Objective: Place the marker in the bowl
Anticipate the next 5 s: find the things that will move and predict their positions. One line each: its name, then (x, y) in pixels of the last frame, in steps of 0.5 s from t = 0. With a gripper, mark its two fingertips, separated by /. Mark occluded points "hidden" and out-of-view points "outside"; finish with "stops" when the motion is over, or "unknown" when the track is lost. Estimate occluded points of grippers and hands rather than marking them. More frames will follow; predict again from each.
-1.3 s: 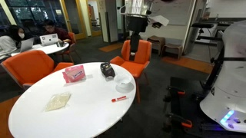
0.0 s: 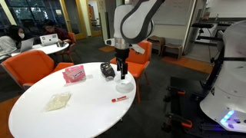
red marker: (119, 99) (119, 99) (119, 99) (118, 98) (112, 93) (111, 83) (116, 76) (121, 76) (123, 76) (122, 75) (121, 82)
gripper: (119, 71)/(123, 78) (113, 87)/(116, 95) (111, 95)/(114, 103) (112, 99)/(113, 103) (108, 98)/(108, 100) (102, 81)/(102, 82) (108, 74)/(109, 75) (115, 77)/(115, 78) (117, 75)/(117, 76) (117, 74)/(117, 75) (114, 75)/(115, 78)

